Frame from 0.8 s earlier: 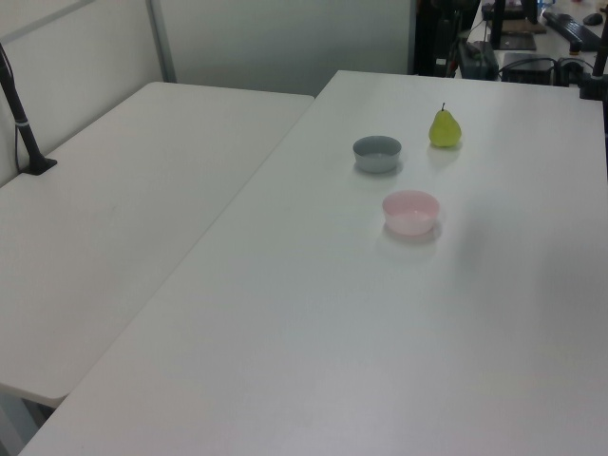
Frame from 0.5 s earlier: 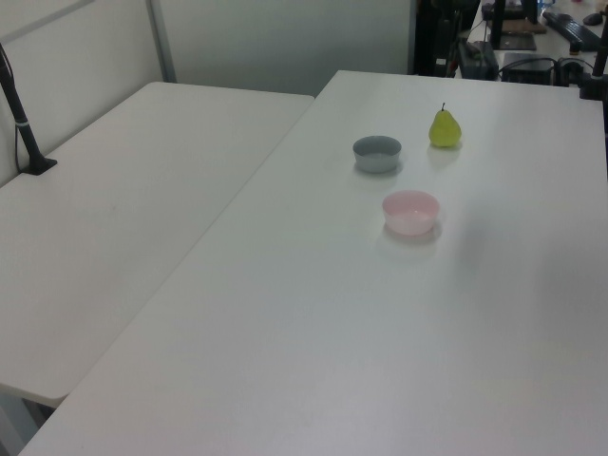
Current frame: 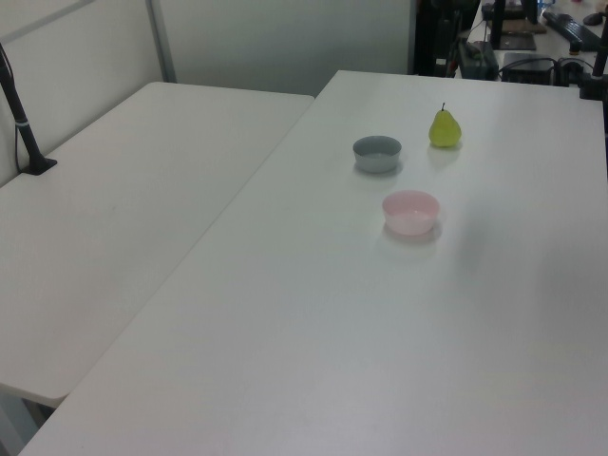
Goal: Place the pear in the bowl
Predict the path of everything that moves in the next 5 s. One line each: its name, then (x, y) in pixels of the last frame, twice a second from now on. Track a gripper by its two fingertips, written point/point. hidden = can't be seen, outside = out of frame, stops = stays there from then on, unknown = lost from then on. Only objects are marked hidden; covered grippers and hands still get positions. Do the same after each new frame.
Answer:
green pear: (445, 130) (445, 130) (445, 130) (445, 130) (445, 130) (444, 130) (443, 127) (447, 111) (459, 72) (460, 58) (440, 91)
gripper: (447, 62)/(440, 77) (449, 57)/(448, 74) (468, 41)/(480, 57) (467, 45)/(473, 63) (458, 87)/(461, 105) (452, 116)/(451, 134) (449, 122)/(449, 135) (453, 107)/(452, 119) (466, 66)/(467, 75) (473, 51)/(472, 59) (451, 79)/(451, 88)

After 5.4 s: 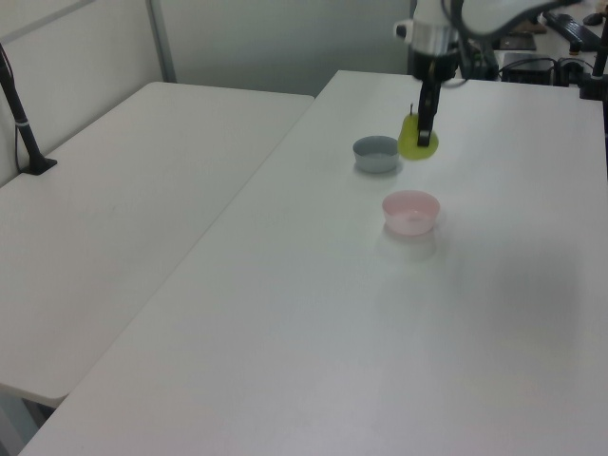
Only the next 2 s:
green pear: (417, 139) (409, 183) (408, 200) (412, 205) (412, 205)
gripper: (427, 129)/(425, 142) (416, 179)/(414, 195) (413, 188)/(412, 205) (418, 172)/(415, 195) (442, 114)/(436, 134)

